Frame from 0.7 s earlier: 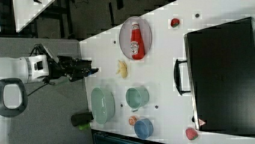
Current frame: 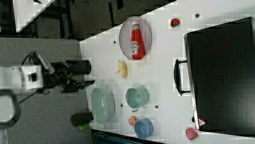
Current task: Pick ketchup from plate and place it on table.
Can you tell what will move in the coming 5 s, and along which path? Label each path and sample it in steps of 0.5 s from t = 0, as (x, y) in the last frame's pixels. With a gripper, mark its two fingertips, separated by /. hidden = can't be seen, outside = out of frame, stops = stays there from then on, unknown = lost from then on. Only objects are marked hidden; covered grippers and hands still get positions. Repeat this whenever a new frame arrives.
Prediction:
red ketchup bottle: (137, 42) (137, 42) (137, 42) (137, 42) (136, 40) (131, 38) (122, 37) (113, 36) (106, 39) (113, 51) (132, 63)
black robot gripper: (95, 82)/(92, 81) (110, 71)/(107, 69) (126, 60)/(122, 57) (141, 49)/(136, 45) (144, 46)/(139, 42) (142, 44)/(137, 41) (133, 44)/(127, 41) (123, 44)/(117, 40) (117, 48)/(110, 46) (124, 61)/(117, 60) (140, 73)/(134, 71)

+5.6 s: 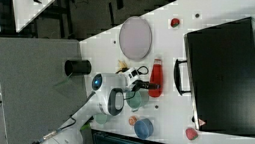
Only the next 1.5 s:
black robot gripper: (160, 86)/(155, 85) (136, 76)/(129, 71) (112, 66)/(102, 57) (99, 60)/(88, 49)

